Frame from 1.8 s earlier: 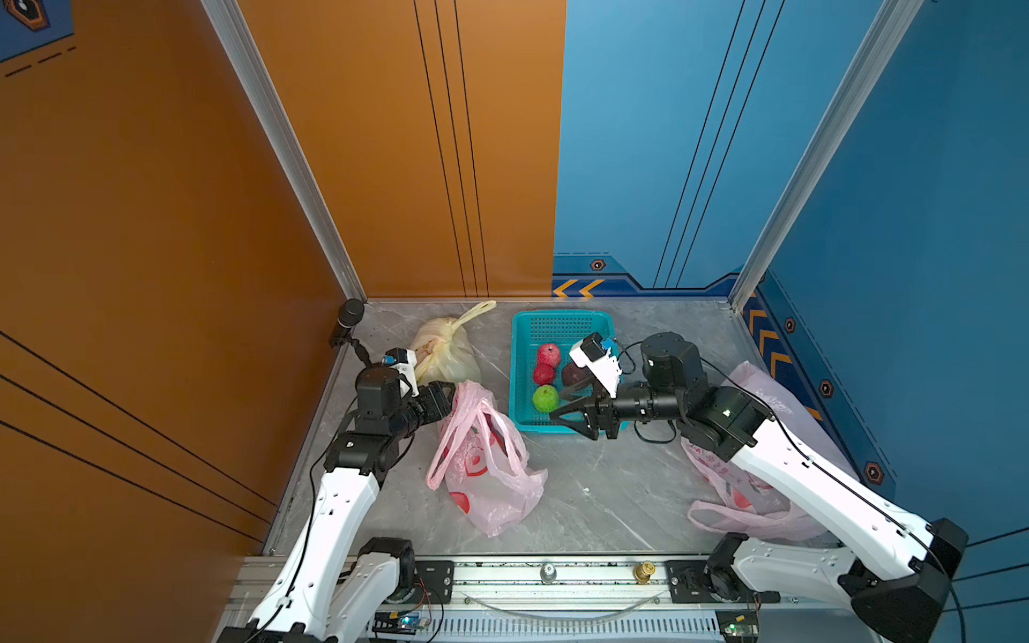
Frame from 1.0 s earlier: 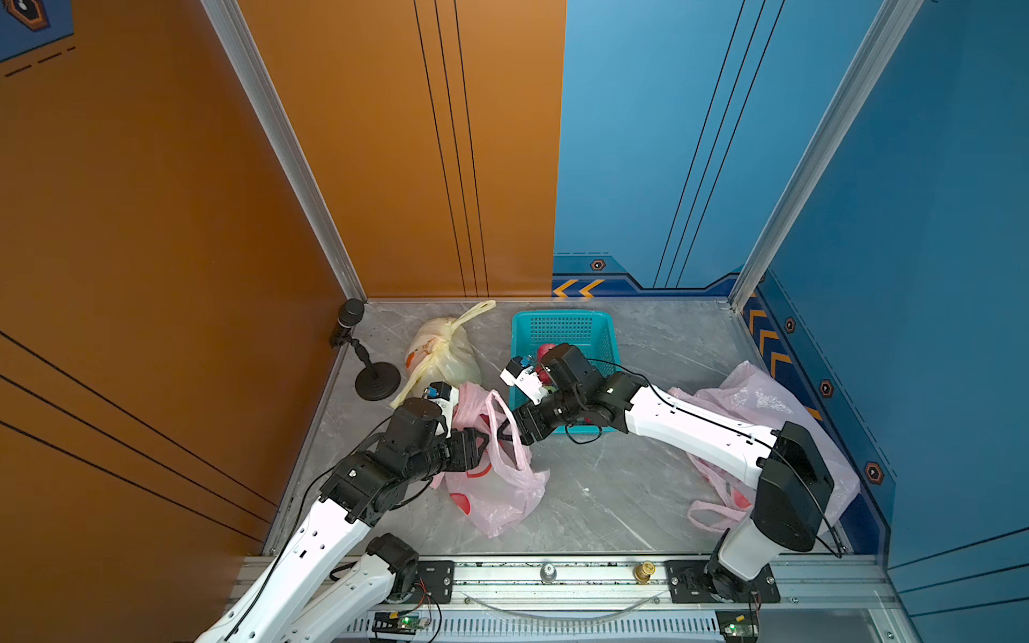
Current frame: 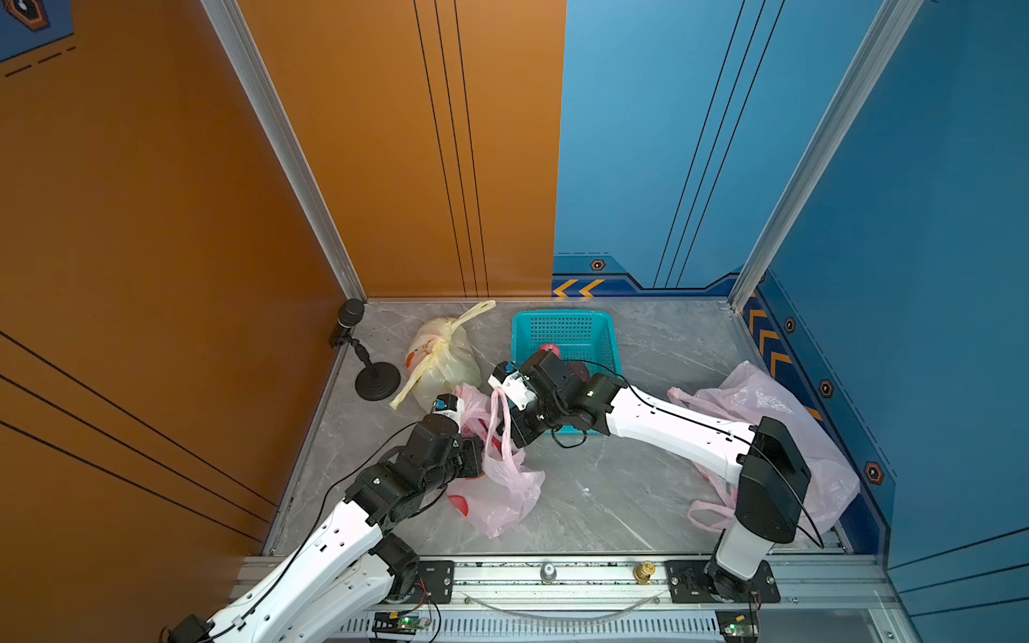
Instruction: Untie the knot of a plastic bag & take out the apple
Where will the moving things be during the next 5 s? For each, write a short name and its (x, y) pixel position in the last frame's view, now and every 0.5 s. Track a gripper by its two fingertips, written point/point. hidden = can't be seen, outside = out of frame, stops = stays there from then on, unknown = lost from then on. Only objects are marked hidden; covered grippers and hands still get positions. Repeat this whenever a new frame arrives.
pink plastic bag: (494, 466) (499, 447) (505, 428) (505, 430) (506, 432) (506, 435) (505, 439) (503, 447) (505, 448) (510, 455) (508, 460)
robot's left gripper: (483, 444)/(483, 444) (466, 459)/(466, 459) (474, 486)/(474, 486) (460, 464)/(484, 463) (441, 415)/(479, 417) (445, 392)/(489, 396) (482, 398)/(494, 400) (445, 407)/(453, 408) (442, 429)/(448, 429) (453, 433)/(460, 433) (447, 445)/(453, 444)
robot's right gripper: (499, 430)/(500, 430) (538, 361)/(539, 361) (544, 343)/(544, 343) (523, 356)/(530, 352) (519, 367)/(534, 354) (504, 425)/(516, 413) (514, 442)/(527, 430) (540, 486)/(551, 473) (572, 461)/(584, 449) (499, 452)/(510, 441) (526, 492)/(536, 483)

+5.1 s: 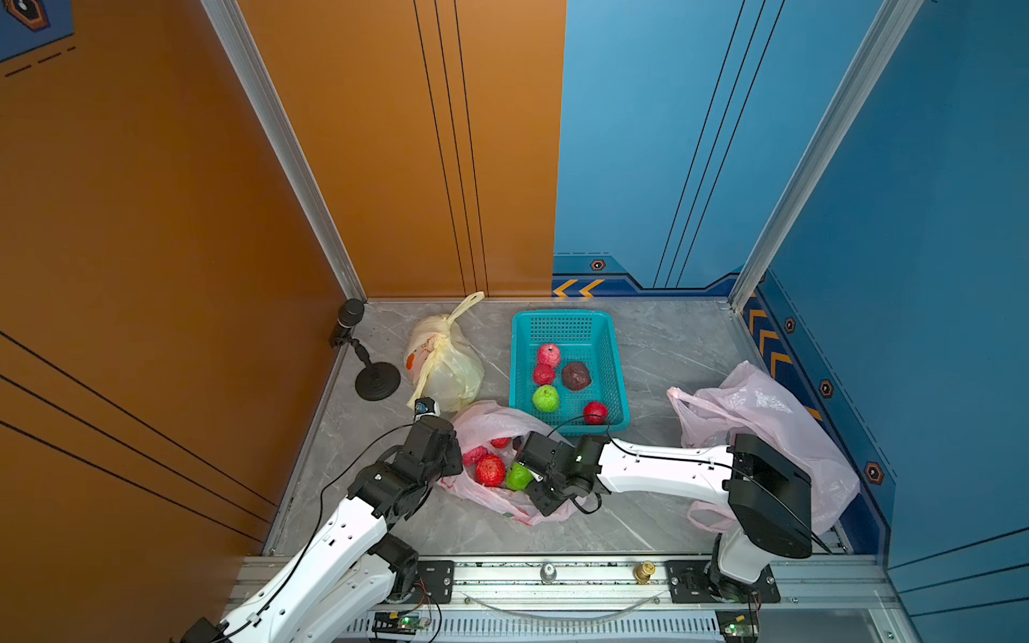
green apple: (519, 474) (523, 458) (518, 460) (514, 463) hidden (511, 466) (536, 404) (558, 380) (579, 370) (592, 363) (592, 363)
robot's right gripper: (535, 500)/(545, 491) (542, 465)/(552, 457) (521, 460)/(541, 444) (512, 467)/(536, 453) (506, 464)/(533, 450) (507, 459)/(522, 451) (525, 407)/(539, 400) (583, 351)/(600, 350) (577, 353)/(592, 350) (572, 356)/(598, 351) (499, 478)/(508, 465)

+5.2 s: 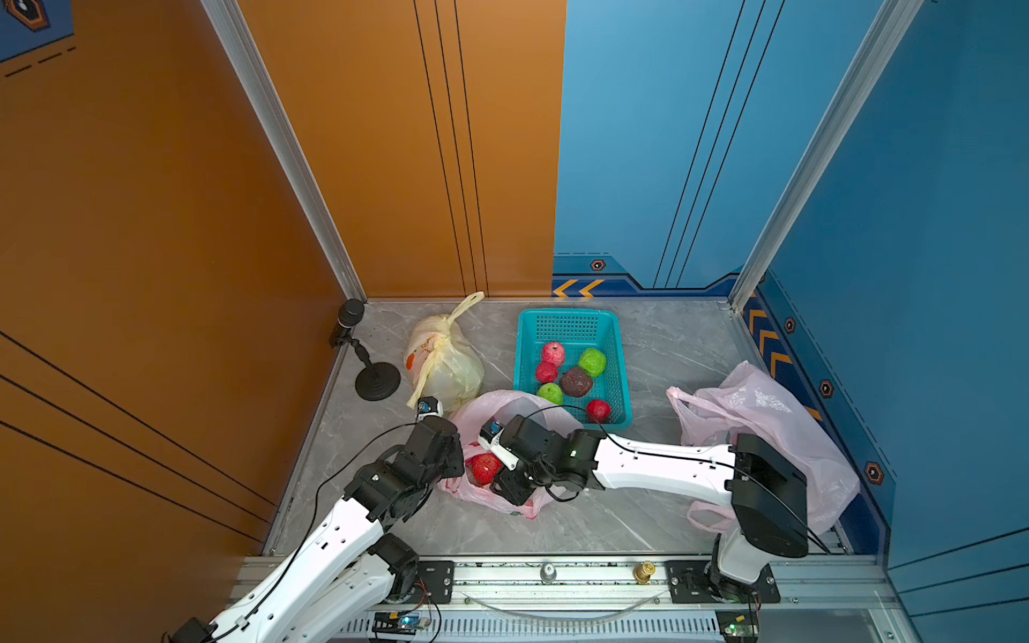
pink plastic bag: (511, 453) (508, 456) (507, 457) (508, 457) (509, 457) (512, 451) (513, 446) (513, 445) (537, 441) (536, 449) (527, 461)
red apple: (484, 468) (479, 471) (478, 471) (480, 468) (490, 443) (545, 372) (573, 343) stops
pinkish-red fruit: hidden hidden hidden hidden hidden (476, 444) (476, 441) (475, 445) hidden hidden (497, 466)
red apple: (495, 432) hidden hidden hidden hidden (492, 429) (492, 429) (492, 428) (505, 434) (515, 442) (523, 450)
robot's left gripper: (446, 446)/(454, 445) (443, 458)/(452, 457) (442, 458)/(451, 456) (441, 460)/(450, 459) (439, 461)/(452, 459) (437, 455)/(464, 450) (440, 444)/(472, 440) (446, 438)/(466, 436) (478, 412)/(478, 412) (519, 417)/(519, 417) (471, 442)/(476, 443)
robot's right gripper: (492, 488)/(504, 476) (473, 471)/(487, 459) (465, 470)/(491, 448) (476, 475)/(502, 454) (488, 463)/(505, 448) (546, 364)/(563, 359) (566, 346)/(585, 342) (565, 347)/(592, 342) (564, 392)/(585, 385) (530, 451)/(549, 441) (531, 480)/(552, 463)

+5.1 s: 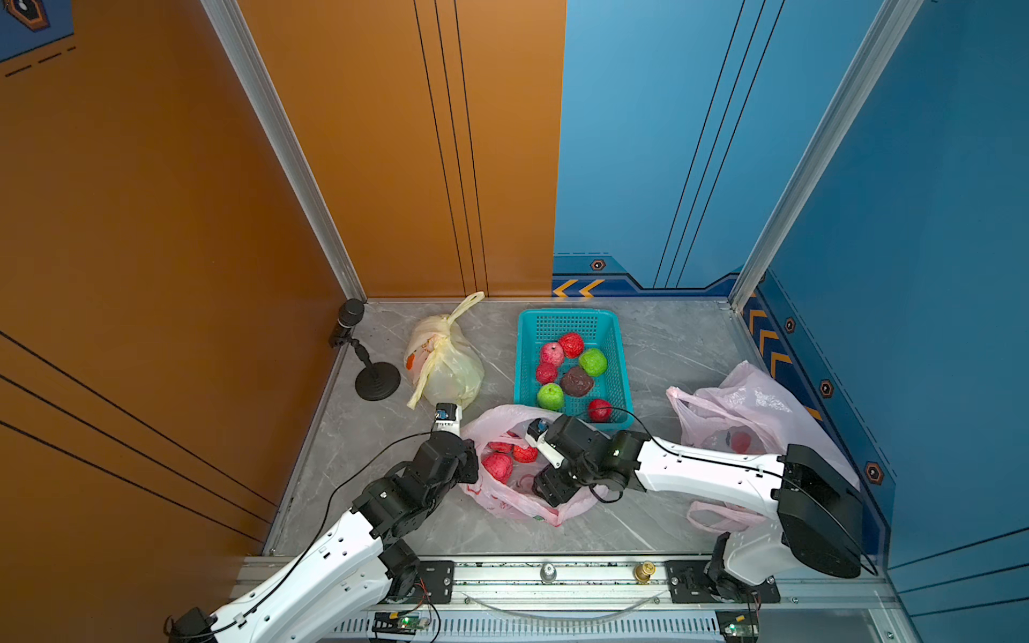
pinkish-red fruit: (497, 466) (500, 465) (502, 469) (498, 474) (496, 477) (498, 473) (496, 469) (496, 467) (499, 453) (551, 408) (601, 368)
robot's left gripper: (467, 442)/(473, 443) (453, 449)/(462, 448) (446, 442)/(470, 440) (438, 468)/(461, 466) (458, 465)/(463, 464) (449, 461)/(467, 459) (447, 468)/(465, 466) (445, 467)/(463, 464) (445, 464)/(462, 461) (444, 452)/(469, 449) (429, 439)/(457, 436)
robot's right gripper: (535, 490)/(555, 470) (554, 490)/(575, 469) (505, 490)/(517, 475) (489, 524)/(499, 508) (503, 496)/(515, 476) (507, 481)/(520, 467) (487, 482)/(510, 461) (486, 480)/(510, 461) (492, 474)/(507, 458) (558, 381)/(574, 371) (592, 371)/(612, 368)

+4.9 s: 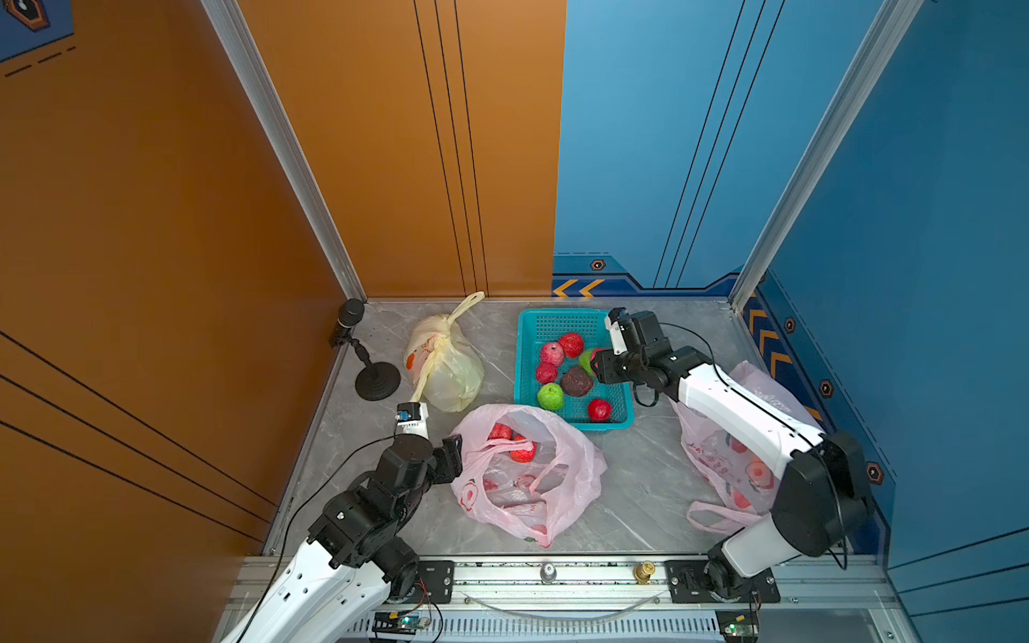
pink plastic bag: (526, 471) (527, 471) (528, 471) (528, 472) (527, 474) (524, 471) (519, 465) (519, 459) (519, 452) stops
pinkish-red fruit: (601, 365) (598, 382) (598, 394) (600, 395) hidden hidden hidden hidden hidden hidden hidden
robot's left gripper: (432, 442)/(461, 439) (468, 435)/(485, 439) (520, 446)/(536, 454) (513, 457)/(535, 465) (512, 463)/(536, 471) (502, 462)/(530, 470) (510, 437)/(538, 444) (515, 436)/(531, 440) (501, 441)/(518, 445) (500, 456)/(526, 465) (495, 436)/(527, 444)
robot's right gripper: (593, 365)/(613, 362) (590, 385)/(616, 379) (596, 391)/(618, 386) (570, 444)/(594, 432) (575, 447)/(584, 443) stops

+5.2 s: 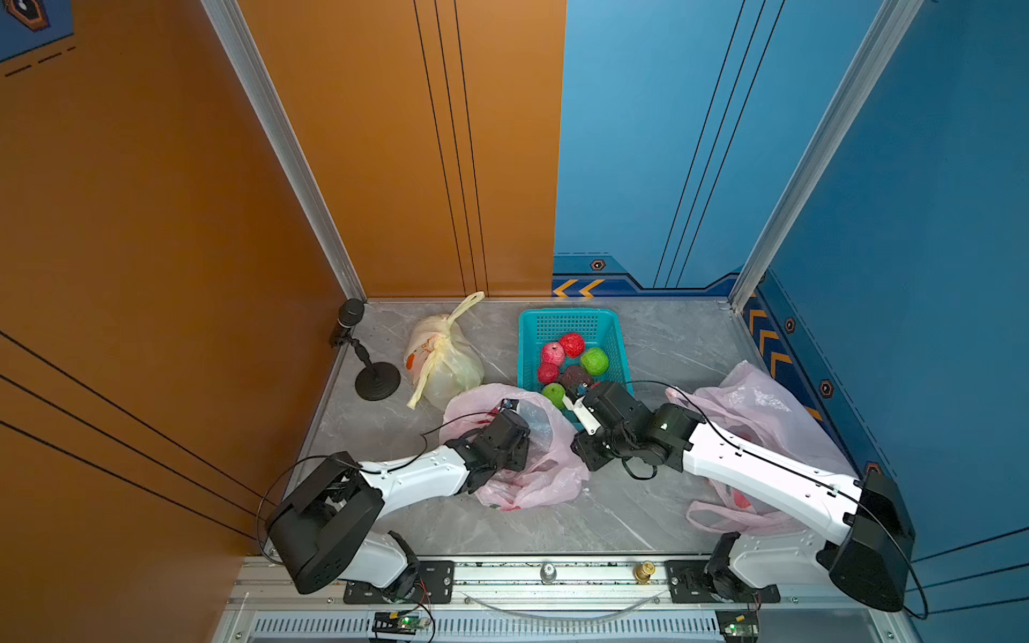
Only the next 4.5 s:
red apple: hidden (514, 434) (511, 430) (521, 409) (525, 370) (527, 330) (536, 350) (543, 372) (548, 391) (546, 389)
robot's left gripper: (502, 439)/(525, 444) (505, 440)/(521, 445) (495, 436)/(510, 438) (513, 417)/(523, 418) (522, 380)/(528, 381) (517, 327)/(530, 329) (534, 357)/(548, 360) (532, 359)/(556, 366) (480, 326)/(512, 333) (421, 427)/(460, 426)
robot's right gripper: (572, 449)/(581, 444) (578, 445)/(586, 441) (580, 440)/(588, 435) (575, 435)/(583, 429) (574, 433)/(583, 428) (579, 438)/(587, 433) (575, 435)/(584, 430) (574, 436)/(583, 430) (574, 422)/(589, 411) (515, 445)/(524, 435)

